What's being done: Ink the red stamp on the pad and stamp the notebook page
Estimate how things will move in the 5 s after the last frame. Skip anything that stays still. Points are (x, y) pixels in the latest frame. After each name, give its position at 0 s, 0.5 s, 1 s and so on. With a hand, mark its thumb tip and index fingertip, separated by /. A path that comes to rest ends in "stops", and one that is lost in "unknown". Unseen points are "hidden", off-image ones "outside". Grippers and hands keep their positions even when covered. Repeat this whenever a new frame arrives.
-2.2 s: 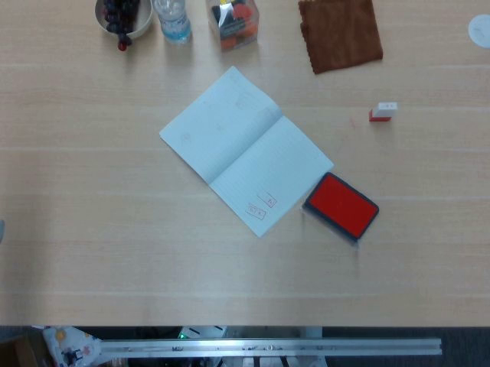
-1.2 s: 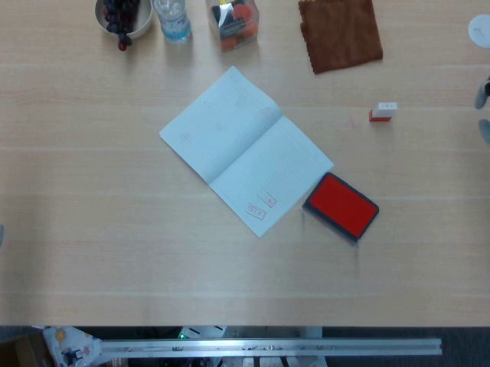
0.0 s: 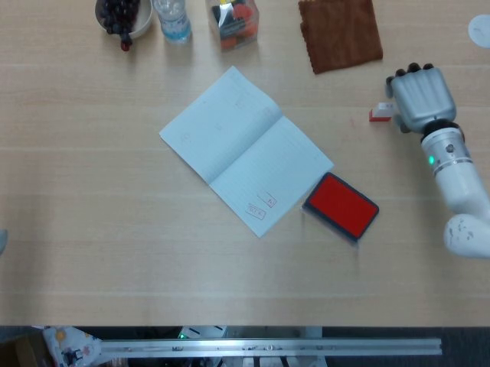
red and white stamp: (383, 112) (383, 112) (383, 112) (382, 112) (380, 113) (372, 126) (352, 173) (344, 192) (337, 199) (336, 201) (334, 195)
right robot hand: (397, 118)/(390, 95) (393, 116)/(387, 95) (388, 117)/(383, 99) (385, 115)/(381, 101) (383, 115)/(379, 104) (377, 128)/(370, 117) (357, 173)/(347, 162) (348, 192)/(336, 182) (342, 201)/(330, 191) (341, 203)/(329, 193) (340, 196)/(327, 186)

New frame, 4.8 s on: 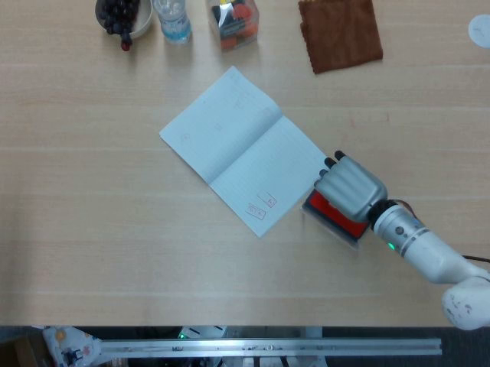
red and white stamp: (336, 202) (331, 184) (316, 163) (310, 164) (309, 164) (309, 164) (311, 163) (311, 161) (320, 153) (353, 143) (353, 144)
right robot hand: (341, 203)/(329, 193) (337, 185)/(325, 174) (322, 164)/(310, 153) (315, 165)/(303, 154) (315, 166)/(302, 155) (315, 166)/(302, 155) (316, 164)/(304, 154) (317, 163)/(305, 152) (328, 153)/(316, 142) (360, 143)/(350, 132) (360, 144)/(349, 132)

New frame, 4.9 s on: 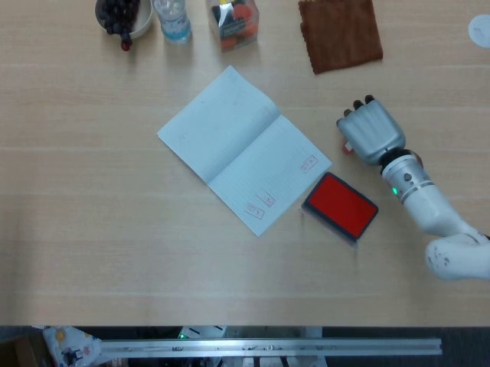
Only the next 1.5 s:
right robot hand: (360, 144)/(350, 133) (362, 144)/(345, 130) (380, 135)/(360, 111) (405, 122)/(387, 85)

